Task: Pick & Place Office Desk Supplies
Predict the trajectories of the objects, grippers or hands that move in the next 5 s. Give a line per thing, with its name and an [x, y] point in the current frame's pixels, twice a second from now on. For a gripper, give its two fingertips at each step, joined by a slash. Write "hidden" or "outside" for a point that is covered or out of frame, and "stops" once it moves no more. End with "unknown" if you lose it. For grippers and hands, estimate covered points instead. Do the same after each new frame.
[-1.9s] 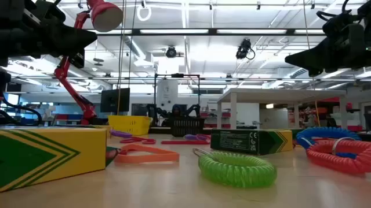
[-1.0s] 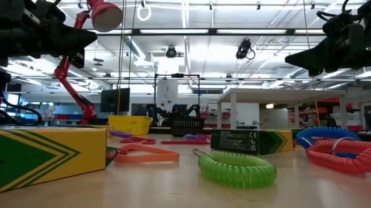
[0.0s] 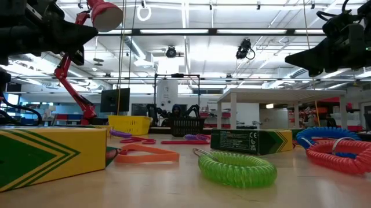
yellow and green crayon box: [252, 142] [252, 142] [252, 142] [252, 142] [252, 142] [252, 142] [251, 142] [251, 142] [250, 142] [250, 142] [229, 122]
robot's left gripper: [99, 33]/[98, 32] [102, 41]/[101, 40] [102, 49]/[101, 49] [108, 36]/[107, 36] [112, 57]/[111, 57] [112, 61]/[112, 61] stops
robot's right gripper: [285, 61]/[285, 61] [284, 61]/[284, 61] [299, 4]/[299, 5] [265, 39]/[265, 39] [268, 72]/[268, 72] [293, 119]/[295, 122] [284, 138]/[289, 142] [285, 139]/[290, 143] [287, 139]/[292, 143] [285, 145]/[286, 146] [255, 109]/[256, 109]

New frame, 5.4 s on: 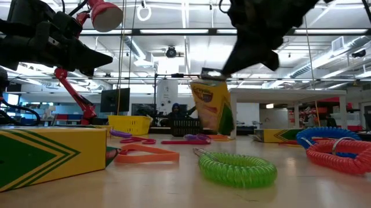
yellow and green crayon box: [212, 105] [184, 94] [160, 97] [147, 100] [145, 104] [146, 111] [148, 116] stops
robot's left gripper: [112, 61]/[112, 61] [113, 61]/[113, 61] [113, 67]/[113, 67] [113, 67]/[113, 67] [113, 67]/[113, 67] [113, 68]/[112, 68] [113, 69]/[112, 69] [113, 70]/[113, 70] [120, 61]/[120, 61] [138, 71]/[134, 67] [163, 83]/[149, 82]
robot's right gripper: [223, 73]/[223, 73] [193, 55]/[193, 55] [170, 71]/[170, 71] [166, 81]/[166, 81] [165, 83]/[165, 83] [161, 90]/[161, 90] [160, 90]/[160, 92] [158, 90]/[161, 94] [173, 67]/[175, 72] [207, 61]/[207, 62] [208, 48]/[208, 49]

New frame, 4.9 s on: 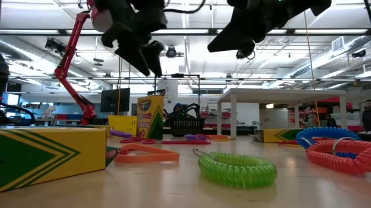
yellow and green crayon box: [150, 117] [150, 117] [150, 117] [145, 113] [142, 92] [134, 101] [134, 111] [135, 116] stops
robot's left gripper: [161, 78]/[149, 76] [163, 95]/[147, 96] [158, 111]/[145, 112] [148, 107]/[143, 107] [144, 87]/[142, 87] [136, 98]/[134, 99] [136, 108]/[134, 108] [136, 115]/[135, 115] stops
robot's right gripper: [209, 49]/[209, 50] [213, 36]/[212, 37] [212, 34]/[212, 35] [212, 34]/[212, 34] [211, 32]/[211, 33] stops

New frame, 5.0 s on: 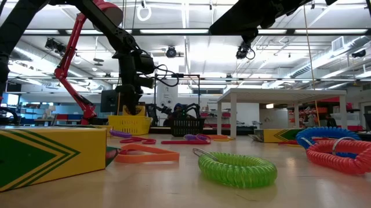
robot's left gripper: [136, 115]/[133, 115] [134, 108]/[131, 110] [140, 77]/[138, 77] [152, 64]/[151, 64] [175, 65]/[175, 65] [173, 56]/[173, 56] [178, 73]/[178, 73] [172, 113]/[172, 113] [132, 125]/[135, 127] [125, 136]/[126, 139] [123, 139]/[123, 139]
robot's right gripper: [211, 30]/[211, 31] [211, 30]/[211, 31] [210, 27]/[209, 28] [204, 20]/[204, 21] [205, 29]/[205, 30] [223, 35]/[223, 36] [224, 57]/[224, 58] [224, 73]/[224, 73] [225, 78]/[225, 78] stops

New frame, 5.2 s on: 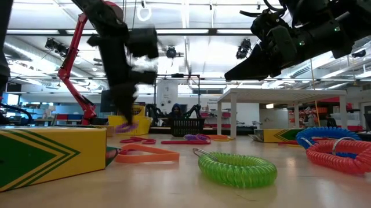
purple coil keychain: [125, 128] [184, 108] [191, 118] hidden hidden hidden hidden hidden hidden hidden hidden
pink lanyard: [307, 142] [307, 142] [307, 142] [307, 142] [307, 142] [307, 142] [307, 142] [303, 140] [283, 128] [263, 116] [226, 112]
robot's left gripper: [132, 126]/[132, 126] [187, 101]/[188, 100] [189, 116]/[190, 116] [191, 111]/[194, 110] [202, 84]/[202, 82] [184, 70]/[184, 68] [184, 70]/[184, 68] [184, 71]/[184, 69] [184, 72]/[183, 70] [184, 72]/[183, 70] [188, 87]/[186, 83]
robot's right gripper: [225, 77]/[225, 77] [224, 75]/[224, 75] [224, 73]/[224, 73] [224, 73]/[224, 73] [227, 80]/[227, 80] [280, 119]/[280, 119] [324, 138]/[322, 137] [314, 142]/[313, 142] [303, 139]/[303, 139] [253, 94]/[253, 94] [224, 85]/[224, 85]

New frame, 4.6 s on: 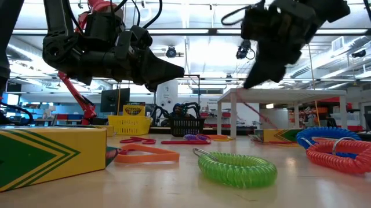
pink lanyard: [259, 114] [218, 111] [213, 101] [200, 102] [177, 94] [126, 60] hidden hidden hidden hidden hidden
robot's left gripper: [184, 72]/[183, 70] [189, 86]/[186, 80] [210, 82]/[206, 74] [214, 85]/[214, 84] [195, 74]/[195, 74] [122, 32]/[122, 32] outside outside outside outside outside
robot's right gripper: [244, 87]/[244, 87] [221, 82]/[221, 82] [213, 71]/[213, 71] [210, 67]/[210, 68] [221, 42]/[221, 47] [226, 54]/[227, 54] [228, 58]/[228, 58] [228, 58]/[228, 58] [228, 58]/[228, 58] [228, 58]/[228, 58] [222, 46]/[222, 47]

